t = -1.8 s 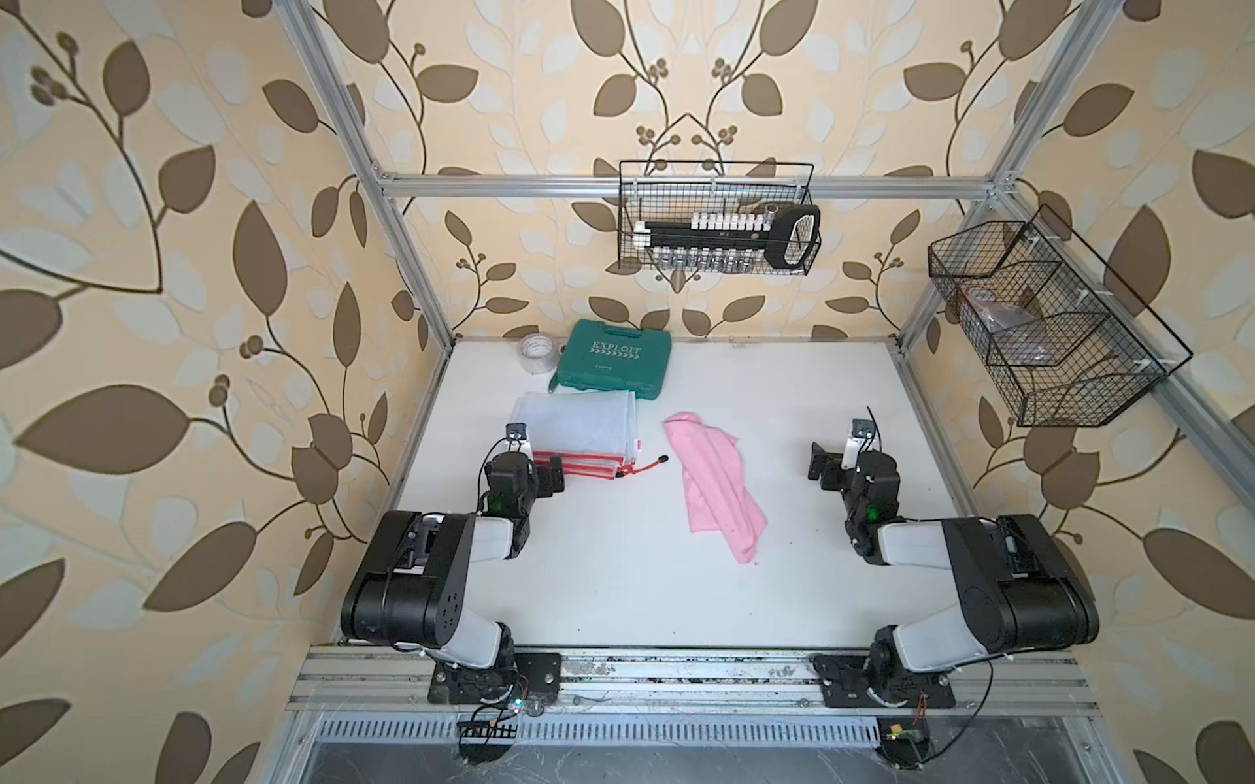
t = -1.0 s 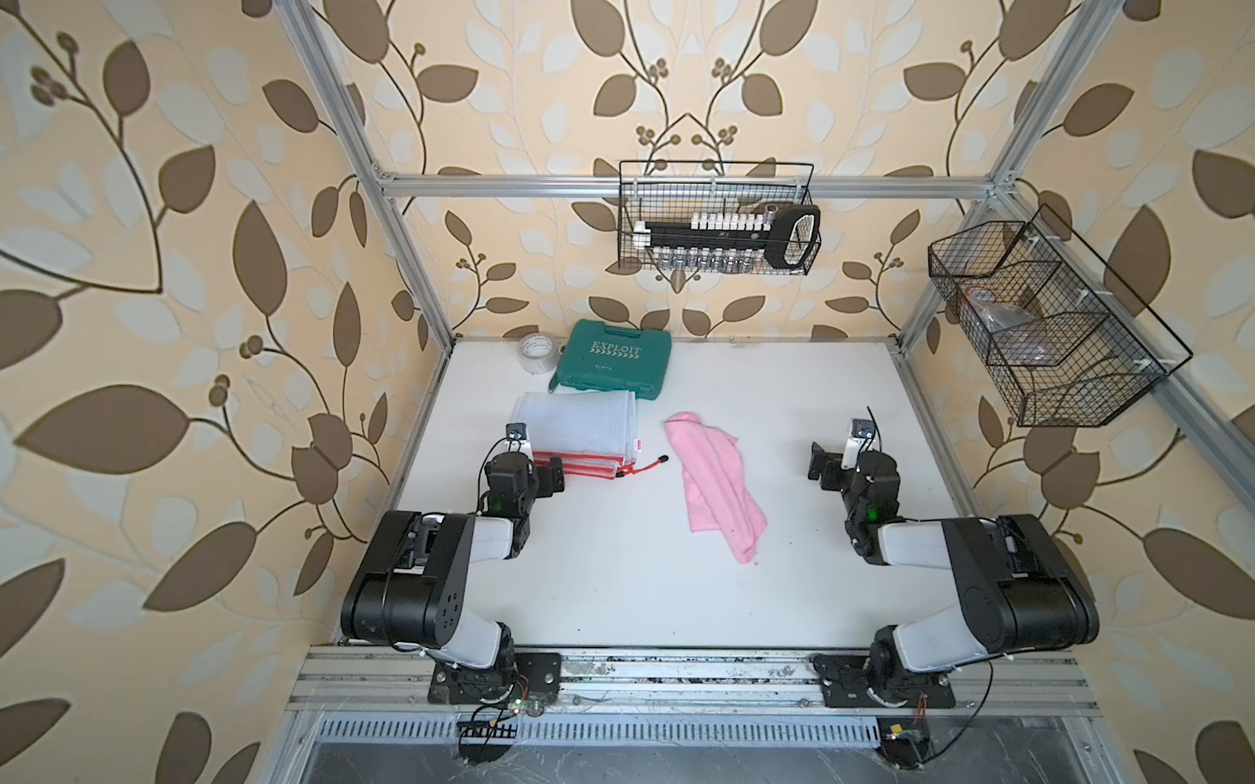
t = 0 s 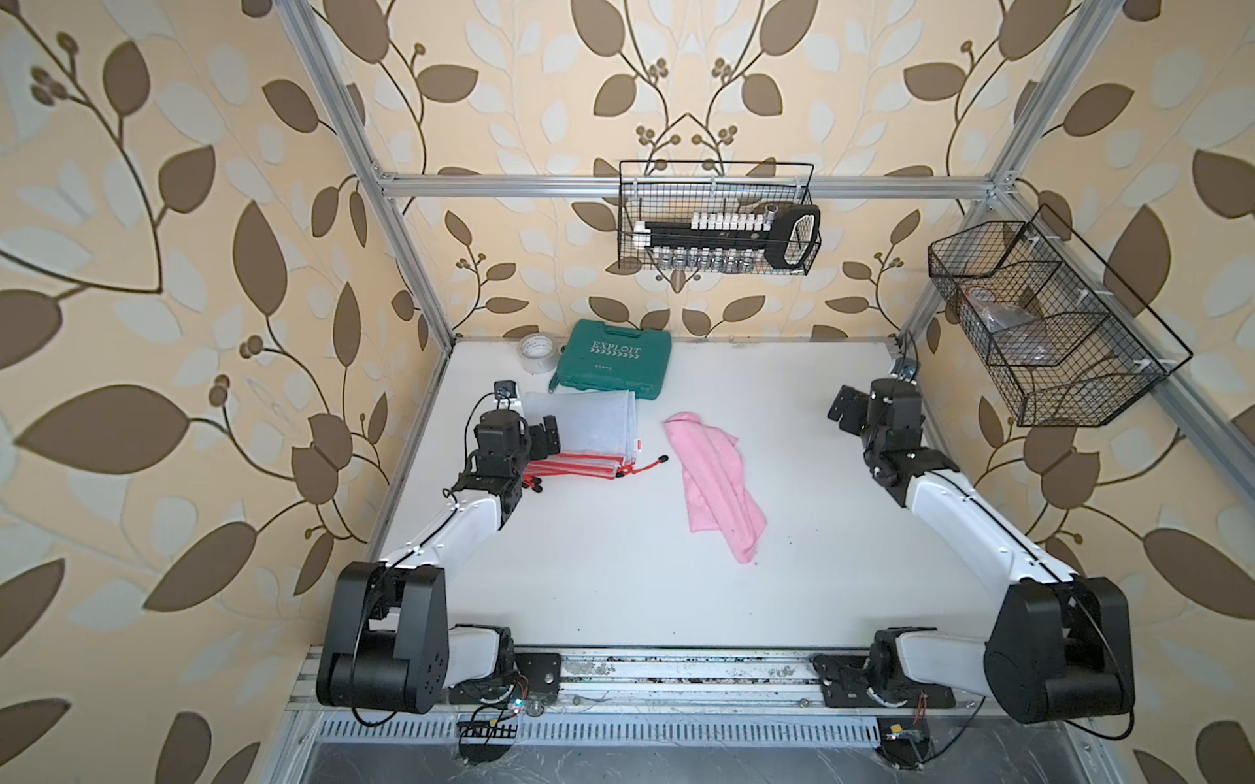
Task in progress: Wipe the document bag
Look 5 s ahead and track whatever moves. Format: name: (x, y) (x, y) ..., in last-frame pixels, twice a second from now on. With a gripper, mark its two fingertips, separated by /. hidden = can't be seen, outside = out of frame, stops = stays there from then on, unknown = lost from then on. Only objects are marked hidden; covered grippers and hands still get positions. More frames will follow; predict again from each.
robot's left gripper: (502, 424)/(549, 419) (480, 411)/(512, 387) (507, 444)/(521, 426) (504, 456)/(518, 440) (505, 455)/(519, 439) (511, 452)/(524, 437) (524, 446)/(526, 443) (533, 433)/(533, 433) (523, 445)/(528, 438) (524, 448)/(529, 440) (521, 459)/(534, 442)
robot's right gripper: (845, 393)/(894, 412) (762, 436)/(810, 440) (707, 460)/(750, 454) (672, 447)/(678, 446) (623, 451)/(623, 450) (626, 453)/(627, 453) (632, 450)/(633, 450) (631, 451)/(632, 451) (641, 450)/(648, 450) (625, 455)/(626, 455) (631, 450)/(632, 450)

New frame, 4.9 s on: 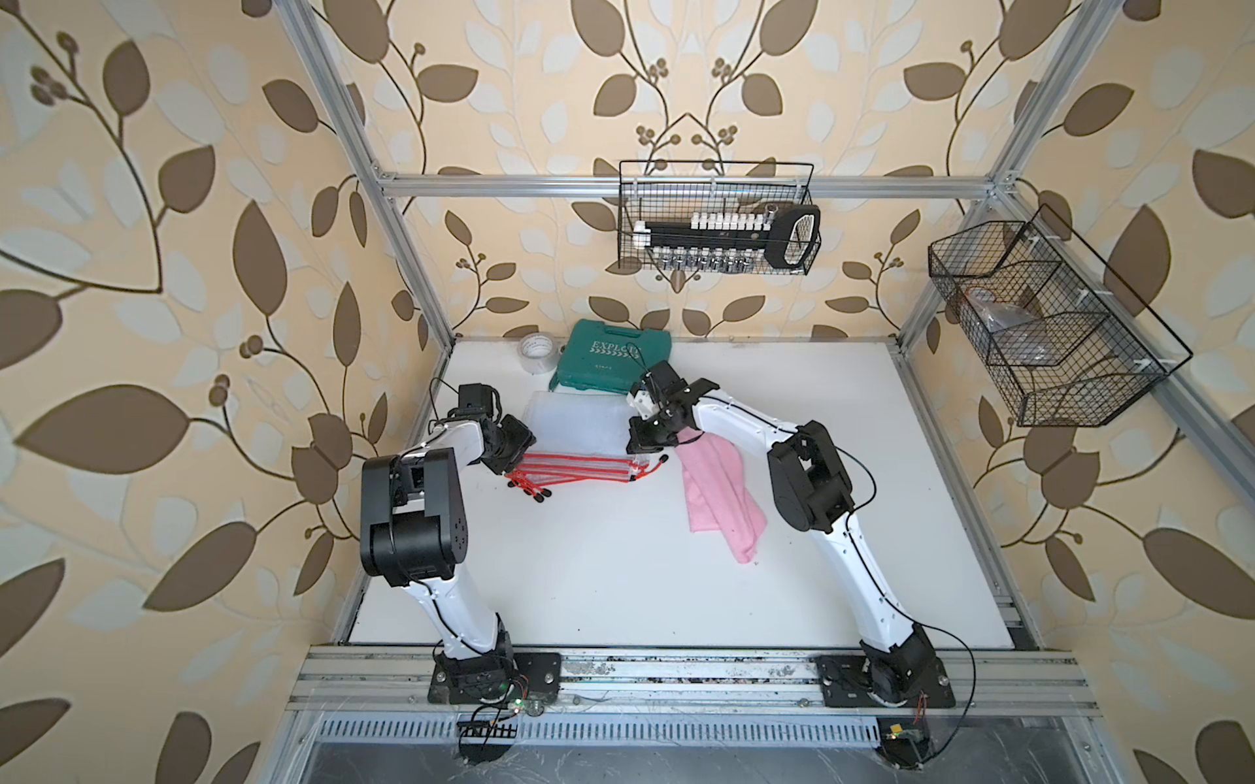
pink cloth: (716, 484) (716, 484) (716, 484) (716, 484) (716, 484) (716, 484) (720, 487) (704, 514) (698, 524) stops
translucent document bag with red zipper: (586, 423) (586, 423) (587, 423) (590, 425) (595, 435) (612, 472) (641, 536) (682, 539) (702, 535) stops
robot's left gripper: (521, 456)/(533, 441) (525, 457)/(535, 442) (530, 445)/(536, 433) (537, 445)/(537, 445) (539, 423)/(539, 423) (564, 460)/(564, 460) (583, 529)/(583, 529) (624, 535)/(624, 535) (641, 518)/(641, 518) stops
robot's right gripper: (630, 450)/(631, 450) (631, 450)/(632, 450) (631, 451)/(632, 451) (632, 450)/(633, 451) (619, 436)/(651, 435) (695, 464)/(737, 456) (720, 482)/(727, 480) (732, 462)/(733, 462) (680, 521)/(681, 520) (715, 500)/(715, 499) (754, 523)/(755, 523)

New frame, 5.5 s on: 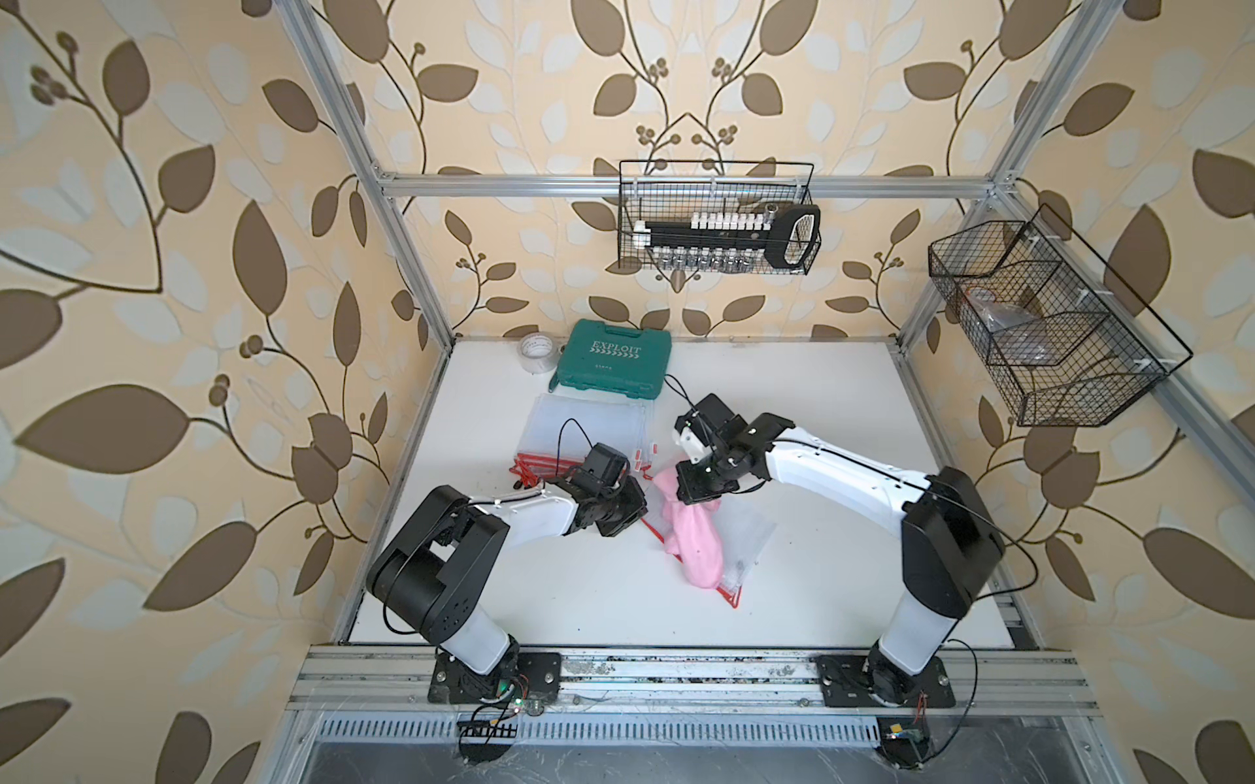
pink cloth: (692, 529) (731, 535) (769, 539) (786, 539) (799, 534) (812, 529) (722, 519) (769, 539) (719, 545) (740, 537) (754, 535)
translucent document bag with red zipper: (704, 535) (692, 525) (658, 507) (643, 519) (663, 526) (682, 533) (686, 533) (714, 531) (722, 528) stops
robot's left gripper: (644, 510)/(645, 510) (633, 497)/(634, 497) (583, 402)/(583, 402) (708, 498)/(708, 498) (752, 512)/(757, 514) (698, 501)/(721, 503) (655, 533)/(664, 532) (670, 522)/(675, 521) stops
robot's right gripper: (681, 496)/(682, 496) (751, 521)/(752, 521) (771, 512)/(772, 512) (797, 521)/(798, 521) (808, 512)/(809, 512) (806, 488)/(807, 488) (725, 503)/(726, 503) (772, 520)/(773, 520) (700, 529)/(701, 529) (763, 504)/(764, 503) (752, 525)/(753, 525)

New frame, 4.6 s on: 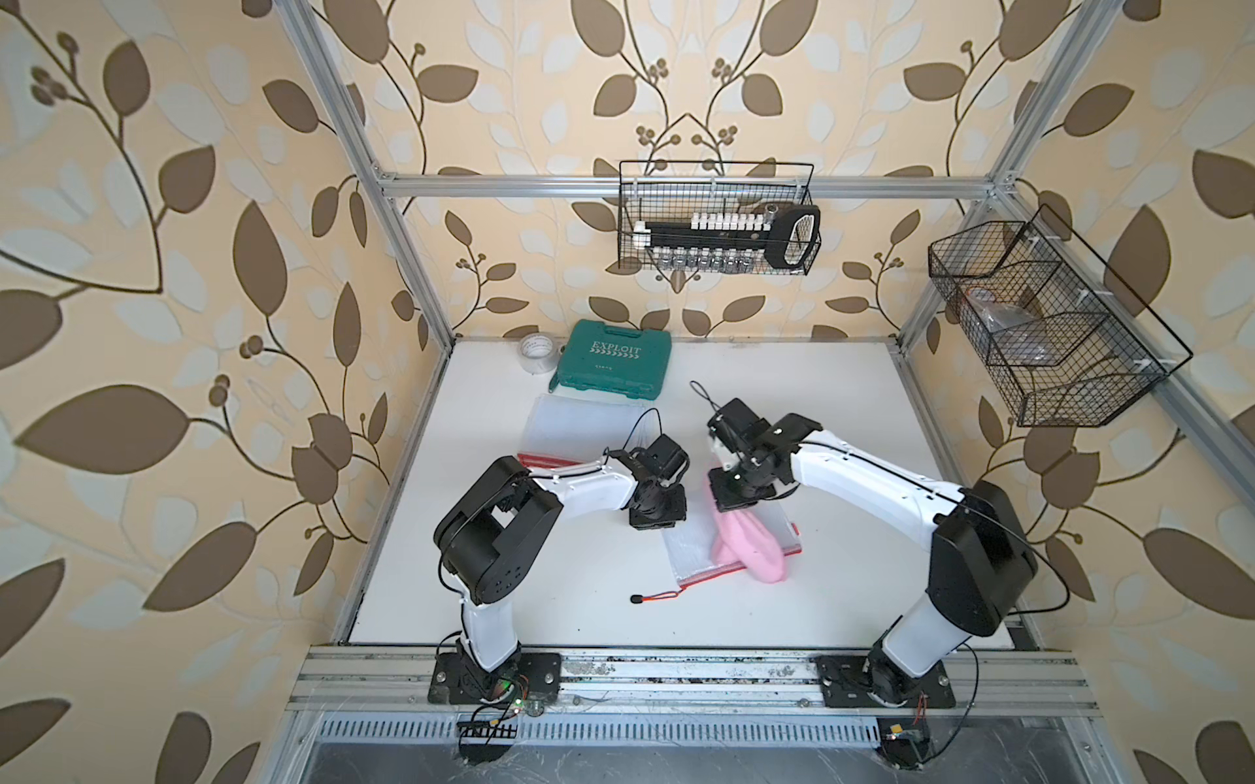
pink cloth: (749, 535) (756, 535) (764, 534) (788, 535) (839, 561) (839, 561) (844, 552) stops
translucent document bag with red zipper: (724, 527) (724, 527) (722, 527) (716, 524) (708, 517) stops
robot's left gripper: (672, 521)/(673, 521) (672, 521)/(673, 521) (672, 520)/(673, 520) (668, 515)/(668, 515) (654, 505)/(655, 504) stops
robot's right gripper: (721, 503)/(722, 503) (780, 517)/(781, 517) (711, 508)/(712, 508) (821, 516)/(822, 516) (814, 524)/(865, 534) (823, 504)/(879, 522) (817, 489)/(874, 504) (811, 500)/(869, 512) (771, 497)/(788, 501) (756, 526)/(777, 533) (743, 535)/(748, 537)

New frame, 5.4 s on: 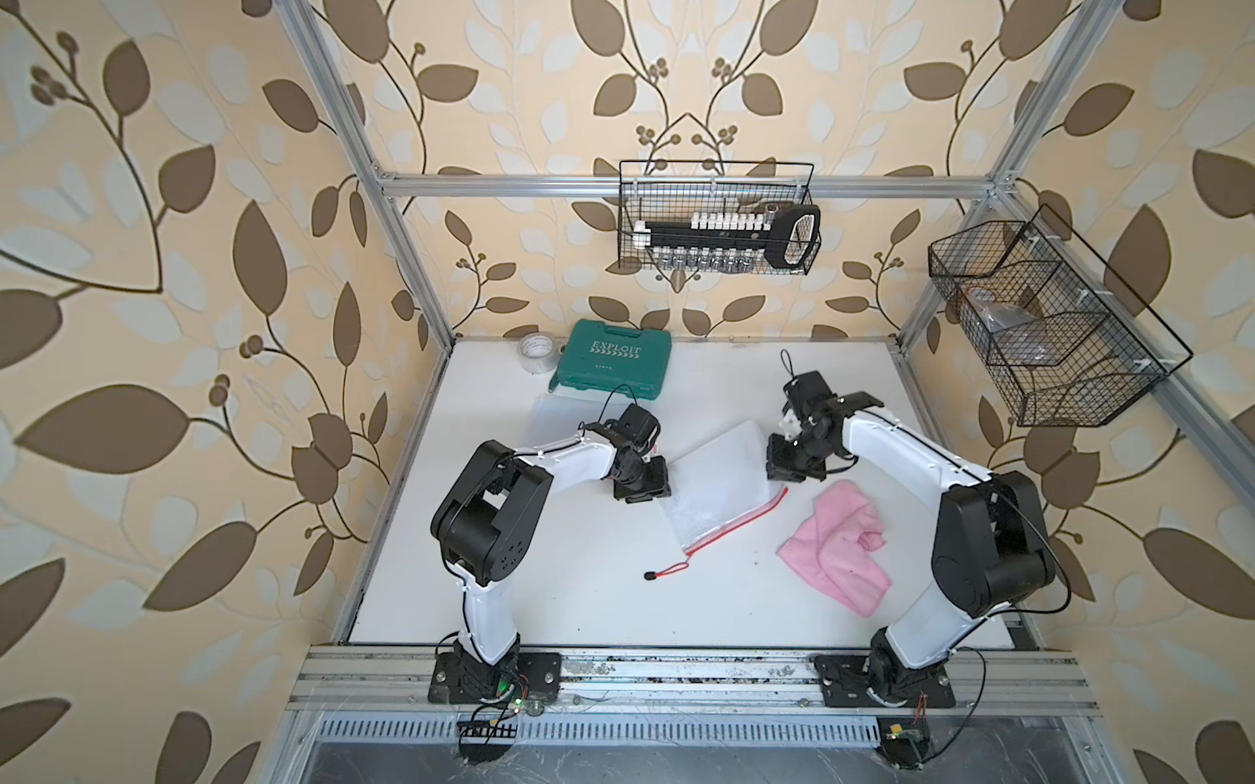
translucent document bag with red zipper: (720, 484) (782, 433) (804, 432) (804, 425) stops
translucent document bag with red zipper: (586, 433) (586, 433) (586, 433) (586, 433) (585, 433) (584, 433) (584, 433) (586, 432) (589, 432) (614, 452) (648, 491)
robot's left gripper: (652, 495)/(668, 492) (604, 442)/(623, 432) (573, 436)/(591, 424) (558, 440)/(579, 426) (531, 457)/(550, 439) (515, 455)/(530, 436) (509, 452)/(525, 433) (516, 452)/(525, 441) (526, 444)/(527, 443) (535, 415)/(536, 414) (589, 502)/(590, 501)
robot's right gripper: (772, 476)/(773, 476) (838, 449)/(839, 449) (854, 420)/(855, 420) (836, 428)/(876, 426) (807, 405)/(856, 405) (756, 415)/(803, 411) (753, 417)/(798, 414) (745, 416)/(789, 411) (737, 420)/(781, 415) (729, 427)/(773, 423) (781, 496)/(834, 496)

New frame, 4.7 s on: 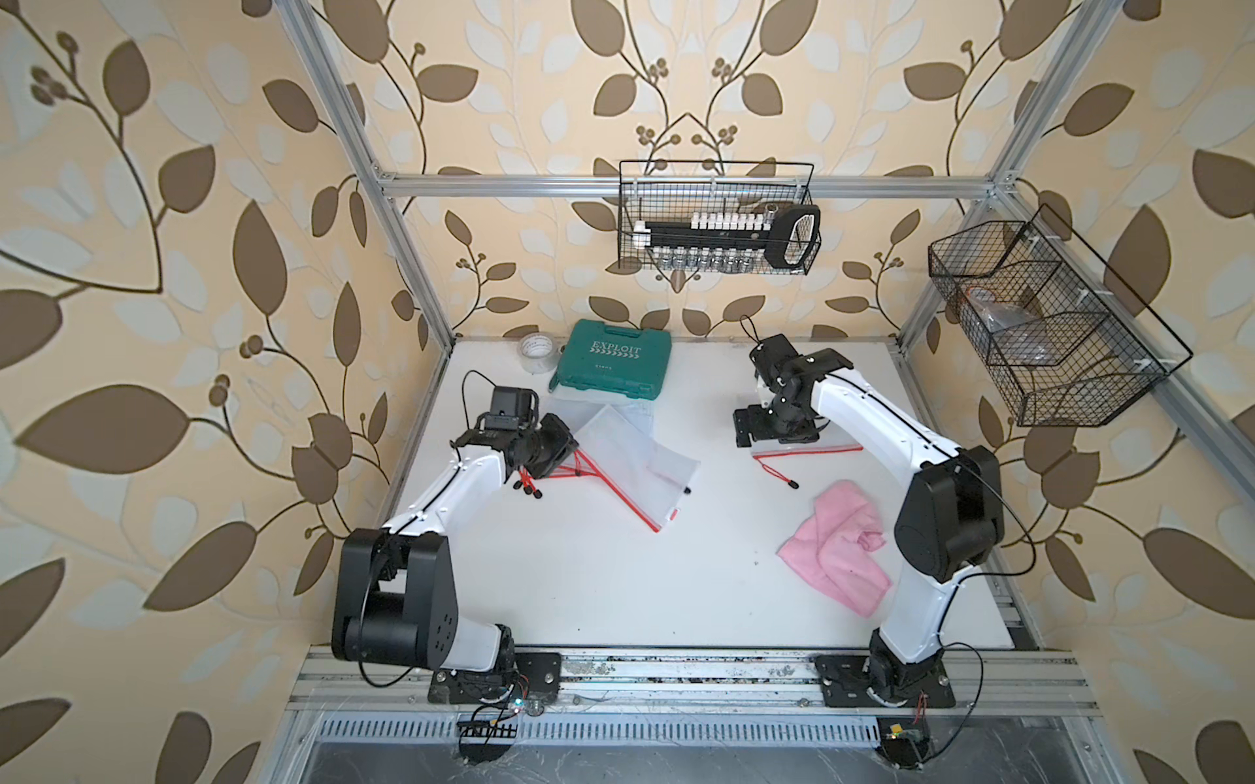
pink cloth: (835, 549) (835, 549) (810, 535) (767, 512) (677, 518) (700, 526) (671, 537) (685, 538) (715, 536) (745, 528) (772, 518)
translucent document bag with red zipper: (630, 465) (660, 508) (673, 524) (675, 521) (673, 525) (671, 525) (669, 536) (667, 538) (664, 538) (624, 495) (582, 456)
robot's left gripper: (574, 446)/(574, 445) (594, 528)/(595, 527) (602, 536)/(603, 534) (603, 534)/(604, 533) (601, 536)/(602, 534) (601, 536)/(602, 535) (596, 552)/(597, 551) (595, 553)/(596, 552) (596, 551)/(597, 550) (576, 482)/(577, 481) (556, 409)/(558, 409)
robot's right gripper: (741, 445)/(788, 442) (802, 520)/(856, 527) (802, 543)/(839, 554) (761, 499)/(763, 499) (645, 518)/(646, 518) (737, 516)/(738, 516) (650, 546)/(651, 546) (717, 515)/(718, 515) (664, 546)/(665, 546) (776, 523)/(777, 523) (772, 515)/(774, 514)

